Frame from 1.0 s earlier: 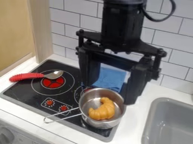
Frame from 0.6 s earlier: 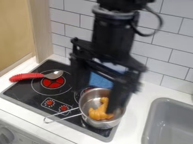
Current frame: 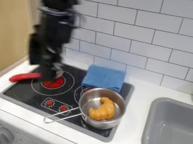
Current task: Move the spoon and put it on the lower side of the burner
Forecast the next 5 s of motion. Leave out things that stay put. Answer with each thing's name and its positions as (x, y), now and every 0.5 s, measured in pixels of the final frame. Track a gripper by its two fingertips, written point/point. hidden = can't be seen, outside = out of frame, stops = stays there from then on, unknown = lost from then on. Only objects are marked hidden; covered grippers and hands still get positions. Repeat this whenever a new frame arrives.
red-handled spoon: (36, 76) (36, 76) (36, 76) (36, 75) (35, 72) (34, 72) (26, 73) (17, 84) (22, 102) (28, 108) (29, 112)
black robot gripper: (38, 69)/(46, 81) (36, 65)/(40, 75) (36, 71)/(39, 81) (38, 72)/(41, 82) (39, 71)/(41, 78) (39, 71)/(40, 75) (30, 73)/(30, 77) (21, 86)/(19, 90) (27, 104)/(23, 109) (34, 111)/(30, 116) (38, 109)/(29, 118)

